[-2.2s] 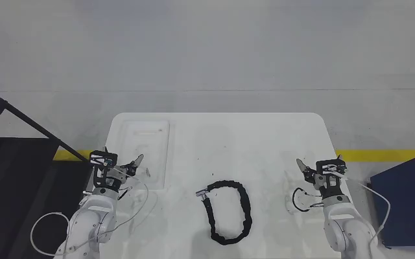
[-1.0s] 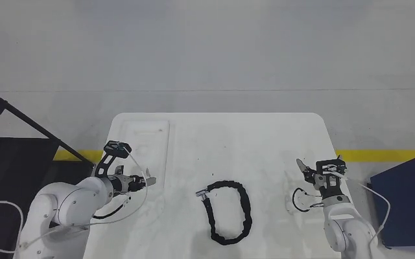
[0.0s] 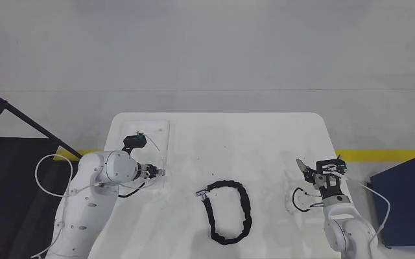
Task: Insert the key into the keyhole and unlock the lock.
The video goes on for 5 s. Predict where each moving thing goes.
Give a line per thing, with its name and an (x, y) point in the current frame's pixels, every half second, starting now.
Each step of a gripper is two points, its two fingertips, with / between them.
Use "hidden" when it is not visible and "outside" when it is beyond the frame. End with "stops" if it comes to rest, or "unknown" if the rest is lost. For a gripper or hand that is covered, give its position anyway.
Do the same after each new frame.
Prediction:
silver key: hidden hidden hidden hidden hidden (148, 177) (151, 178) (155, 179) (159, 179) stops
left gripper: (165, 172)/(137, 169) (156, 175)/(144, 174) (151, 174)/(146, 173) (149, 172)/(146, 171) (147, 173)/(144, 174) (144, 175)/(142, 176) (147, 176)/(145, 178) (151, 178)/(150, 179) (154, 179)/(153, 181) stops
right gripper: (297, 159)/(340, 155) (297, 159)/(340, 155) (297, 159)/(340, 155) (297, 159)/(340, 155) (297, 159)/(340, 155) (297, 159)/(340, 155) (286, 159)/(328, 151) (271, 159)/(312, 146) (244, 162)/(283, 140) (207, 166)/(241, 136) (182, 168)/(211, 133)

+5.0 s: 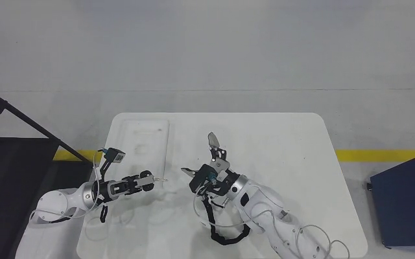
silver key: (159, 179) (159, 179) (159, 179) (159, 179) (159, 179) (159, 179) (159, 178) (158, 175) (158, 174) (157, 173) (154, 172)
right gripper: (182, 168)/(211, 133) (196, 166)/(193, 147) (164, 186)/(154, 177) (169, 184)/(163, 177) (167, 185)/(164, 182) (164, 183)/(163, 181) (165, 179)/(164, 177) (166, 174)/(165, 172) (168, 173)/(164, 168) (181, 180)/(185, 157) (190, 199)/(213, 152)

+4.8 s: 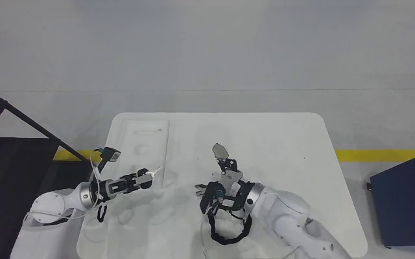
black chain lock: (226, 211) (226, 211) (226, 211) (226, 211) (226, 211) (226, 211) (226, 210) (225, 209) (225, 207) (218, 202) (219, 203)
right gripper: (195, 186)/(216, 144) (190, 203)/(212, 159) (197, 199)/(213, 163) (206, 201)/(218, 163) (212, 200)/(216, 167) (214, 194)/(213, 176) (213, 190)/(212, 179) (211, 188)/(210, 180) (209, 186)/(209, 181) (204, 184)/(204, 179) (208, 183)/(209, 178)

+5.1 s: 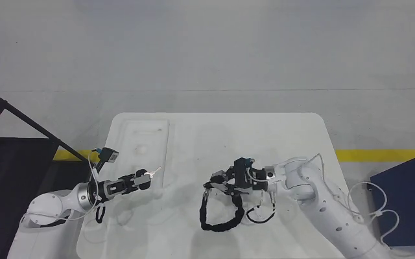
black chain lock: (221, 205) (222, 201) (225, 201) (226, 202) (227, 203) (228, 203) (234, 179) (209, 172) (181, 206) (189, 210) (194, 210)
right gripper: (210, 183)/(211, 178) (214, 181)/(215, 175) (216, 180)/(217, 175) (216, 181)/(217, 176) (216, 182)/(217, 177) (217, 183)/(217, 177) (229, 161)/(229, 155) (200, 163)/(199, 157) (174, 201)/(174, 196) (184, 196)/(185, 188) (191, 193)/(193, 185)

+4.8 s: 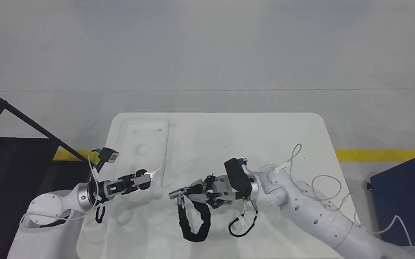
silver key: (153, 172) (153, 172) (153, 172) (153, 172) (153, 172) (153, 172) (162, 170) (170, 174) (165, 174) (163, 187) (166, 192)
black chain lock: (192, 212) (197, 207) (203, 201) (206, 197) (203, 201) (202, 197) (202, 194) (202, 193) (202, 193) (204, 200) (210, 204)
left gripper: (150, 177)/(150, 179) (150, 177)/(150, 179) (150, 177)/(150, 179) (150, 177)/(150, 179) (150, 177)/(150, 179) (150, 177)/(150, 179) (160, 174)/(158, 174) (166, 178)/(165, 176) (163, 178)/(161, 175) (160, 191)/(159, 187) (162, 196)/(161, 192)
right gripper: (188, 195)/(190, 186) (195, 190)/(197, 182) (201, 186)/(204, 177) (206, 183)/(209, 174) (202, 188)/(205, 179) (202, 183)/(205, 174) (203, 180)/(206, 171) (203, 180)/(206, 171) (203, 180)/(206, 171) (203, 186)/(206, 178) (209, 189)/(211, 181)

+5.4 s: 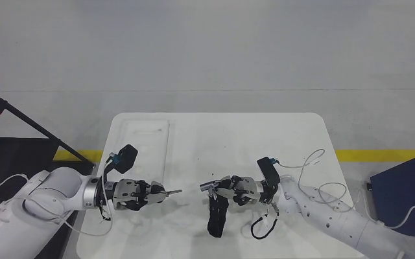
silver key: (171, 192) (181, 191) (186, 193) (188, 194) (190, 192) stops
left gripper: (166, 196)/(165, 192) (176, 194)/(175, 191) (181, 195)/(180, 192) (183, 196)/(182, 193) (185, 195)/(184, 192) (185, 193)/(184, 190) stops

